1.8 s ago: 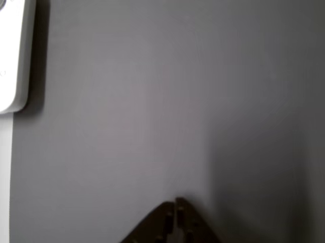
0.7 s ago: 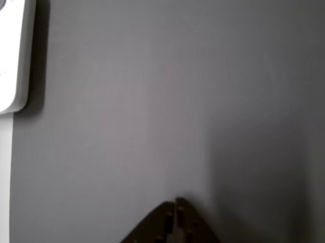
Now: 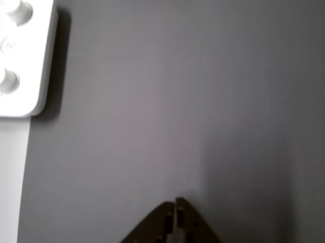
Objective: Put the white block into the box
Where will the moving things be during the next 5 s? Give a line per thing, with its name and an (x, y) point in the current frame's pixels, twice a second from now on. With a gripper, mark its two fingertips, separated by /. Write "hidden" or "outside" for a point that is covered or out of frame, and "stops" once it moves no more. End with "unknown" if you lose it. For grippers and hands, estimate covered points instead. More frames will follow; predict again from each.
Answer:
white block: hidden (154, 29) (154, 77) (154, 113) (160, 103) (166, 89) (169, 86) (170, 112) (181, 136) (189, 152) (177, 174)

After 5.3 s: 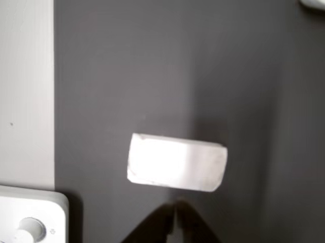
white block: (177, 162) (170, 175) (169, 180) (168, 171) (159, 162) (154, 155) (158, 153) (178, 152) (163, 147) (158, 149) (153, 153)
black gripper: (171, 203)/(178, 199) (171, 203)/(178, 199) (171, 203)/(178, 199) (171, 203)/(178, 199) (171, 203)/(178, 200) (171, 204)/(178, 200) (171, 204)/(178, 200) (153, 200)/(178, 200) (153, 200)/(178, 199) (167, 203)/(179, 200) (167, 203)/(179, 199)

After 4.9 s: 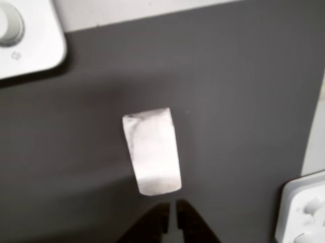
white block: (153, 151) (155, 158) (158, 165) (149, 165) (128, 168) (123, 170) (118, 177) (129, 175) (129, 175) (130, 179) (130, 186)
black gripper: (167, 203)/(179, 199) (167, 202)/(179, 199) (163, 201)/(179, 199) (91, 198)/(179, 198) (68, 202)/(179, 198) (65, 202)/(179, 198) (75, 199)/(179, 198) (53, 204)/(180, 198) (36, 209)/(180, 198) (46, 206)/(180, 198) (50, 204)/(180, 198)

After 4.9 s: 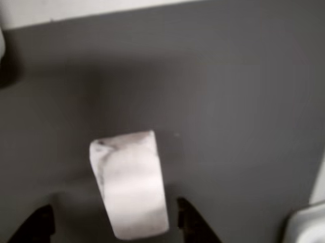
white block: (131, 185) (130, 192) (134, 193) (142, 191) (149, 190) (151, 189) stops
black gripper: (49, 205)/(180, 198) (53, 204)/(180, 198) (71, 202)/(180, 198) (99, 198)/(180, 198) (118, 196)/(181, 198) (120, 196)/(181, 198) stops

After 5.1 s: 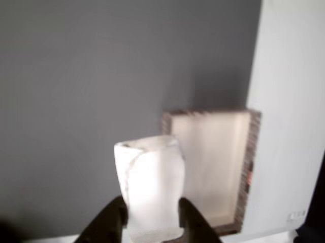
white block: (151, 188) (152, 188) (152, 188) (149, 189) (145, 189) (145, 187) (155, 175) hidden hidden hidden hidden
black gripper: (121, 196)/(181, 198) (122, 196)/(181, 198) (122, 196)/(181, 198) (116, 196)/(180, 198) (111, 196)/(179, 198) (100, 197)/(178, 198) (64, 202)/(179, 198) (107, 202)/(179, 198) (149, 202)/(179, 199) (166, 202)/(179, 199) (166, 202)/(179, 199)

